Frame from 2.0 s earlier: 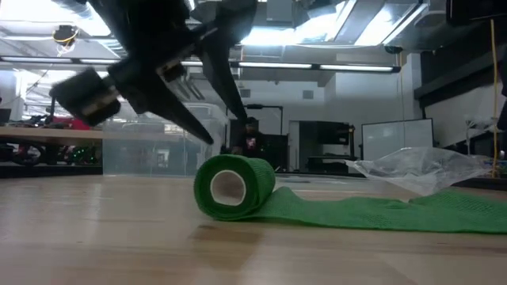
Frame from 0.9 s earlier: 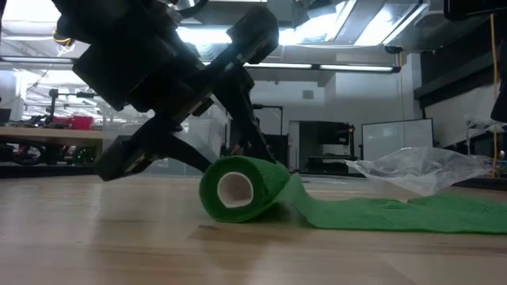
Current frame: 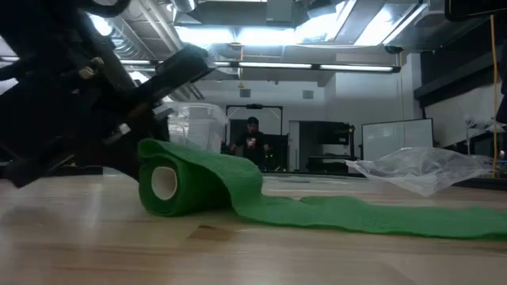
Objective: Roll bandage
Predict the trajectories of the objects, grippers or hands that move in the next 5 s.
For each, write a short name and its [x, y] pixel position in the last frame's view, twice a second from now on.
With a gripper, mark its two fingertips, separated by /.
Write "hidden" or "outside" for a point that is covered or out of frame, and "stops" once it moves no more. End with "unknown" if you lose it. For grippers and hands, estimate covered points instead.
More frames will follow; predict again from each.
green bandage roll: [269, 203] [269, 203] [269, 202] [275, 203] [295, 207] [329, 209] [330, 205] [355, 207] [354, 208] [344, 209] [353, 208]
robot's left gripper: [169, 204]/[168, 205] [137, 173]/[136, 173] [129, 172]/[128, 172] [129, 172]/[127, 173] [154, 152]/[153, 152] [192, 184]/[191, 184] [233, 187]/[232, 188] [279, 166]/[278, 167] [322, 119]/[322, 120] [250, 179]/[250, 180] [260, 206]/[259, 206]
robot's right gripper: outside outside/[502, 120] outside outside outside outside outside outside outside outside outside

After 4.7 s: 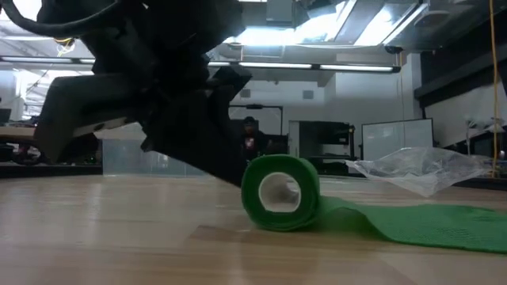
green bandage roll: [341, 209] [361, 207] [382, 205] [404, 203] [433, 199] [466, 193] stops
robot's left gripper: [248, 184]/[247, 185] [290, 177]/[289, 177] [334, 130]/[333, 130] [289, 179]/[288, 180] [354, 184]/[354, 184] [415, 107]/[415, 107] [444, 120]/[444, 121] [452, 60]/[453, 60] [453, 55]/[455, 58] [445, 58]/[453, 66] [439, 90]/[403, 122]

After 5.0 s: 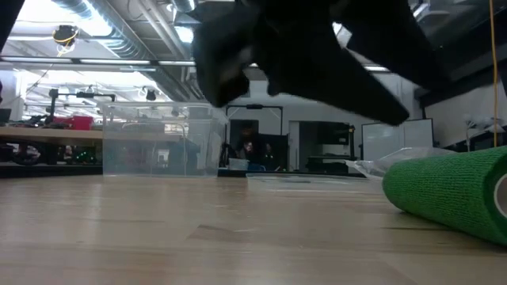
green bandage roll: [466, 193] [474, 194] [482, 194] [442, 196] [370, 197] [293, 197] [210, 196] [181, 196] [166, 196] [164, 192] [161, 188]
robot's left gripper: [439, 90]/[403, 122] [462, 145]/[419, 186] [484, 174]/[433, 215] [469, 205]/[424, 233] [332, 211]/[312, 220] [198, 225]/[177, 229] [109, 220]/[83, 224] [63, 222]/[29, 230] [101, 201]/[70, 212] [153, 121]/[127, 131] [83, 143]/[36, 152]
robot's right gripper: outside outside outside outside outside outside [341, 128]/[350, 133] [291, 175]/[299, 176] [311, 188]/[317, 184] [316, 198]/[321, 192] [317, 199]/[323, 194]

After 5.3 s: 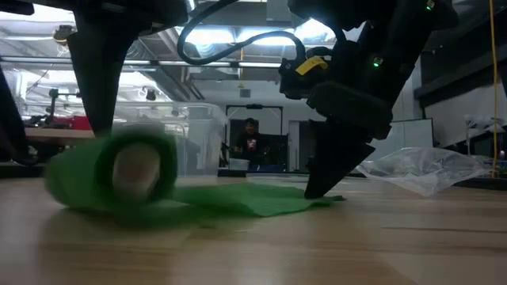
green bandage roll: [160, 186] [165, 190] [170, 195] [178, 198] [189, 198] [181, 198] [194, 197] [218, 194] [231, 191] [239, 190] [254, 188]
robot's left gripper: [99, 138]/[23, 153] [3, 118]/outside outside [119, 103]/[113, 105] [5, 182]/outside outside [67, 193]/[67, 193] [155, 179]/[155, 179] [170, 154]/[170, 154] [196, 164]/[196, 164] [239, 142]/[239, 142]
robot's right gripper: [318, 200]/[323, 195] [329, 205]/[332, 198] [337, 195]/[338, 191] [341, 194]/[342, 190] [354, 196]/[360, 194] [358, 195]/[368, 196] [359, 194]/[367, 191] [361, 194]/[369, 191] [375, 192]/[381, 185] [374, 193]/[380, 185] [379, 193]/[385, 184]

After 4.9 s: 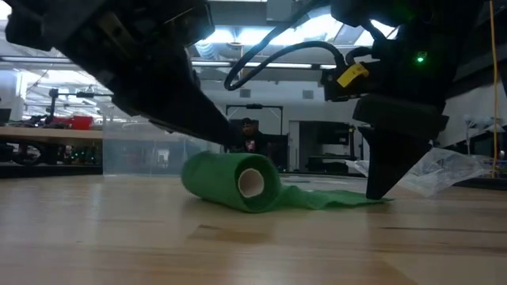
green bandage roll: [255, 188] [253, 188] [254, 187] [259, 187] [248, 188] [250, 188] [250, 188] [249, 191] [264, 194] [276, 194] [256, 193]
robot's left gripper: [235, 143]/[235, 143] [243, 139]/[243, 139] [184, 156]/[184, 156] [218, 154]/[218, 154] [240, 143]/[240, 143] [174, 160]/[174, 160] [160, 174]/[160, 174] [179, 171]/[179, 171] [167, 181]/[167, 181] [159, 181]/[159, 181] [174, 167]/[174, 167]
robot's right gripper: [376, 193]/[381, 185] [384, 189]/[388, 179] [383, 189]/[388, 179] [378, 186]/[383, 177] [348, 158]/[357, 153] [329, 148]/[340, 147] [283, 169]/[299, 172] [231, 177]/[254, 187] [237, 182]/[259, 190] [304, 139]/[319, 144] [367, 161]/[377, 159]

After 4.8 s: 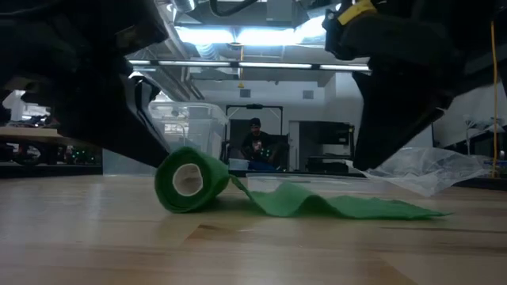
green bandage roll: [256, 193] [257, 193] [261, 193] [289, 193] [303, 194] [309, 195] [318, 196] [323, 196] [327, 196] [330, 195] [322, 195]
robot's left gripper: [172, 169]/[172, 169] [173, 167]/[173, 167] [183, 158]/[183, 158] [194, 180]/[194, 180] [207, 179]/[207, 179] [220, 173]/[220, 173] [247, 154]/[247, 154] [224, 173]/[224, 173] [256, 168]/[256, 168] [283, 141]/[283, 141] [299, 132]/[299, 132]
robot's right gripper: [360, 158]/[371, 157] [385, 200]/[394, 192] [402, 202]/[409, 191] [407, 205]/[413, 193] [430, 206]/[433, 192] [440, 205]/[441, 190] [451, 202]/[451, 187] [441, 189]/[443, 176] [446, 189]/[448, 176] [430, 157]/[433, 146] [429, 151]/[432, 141]

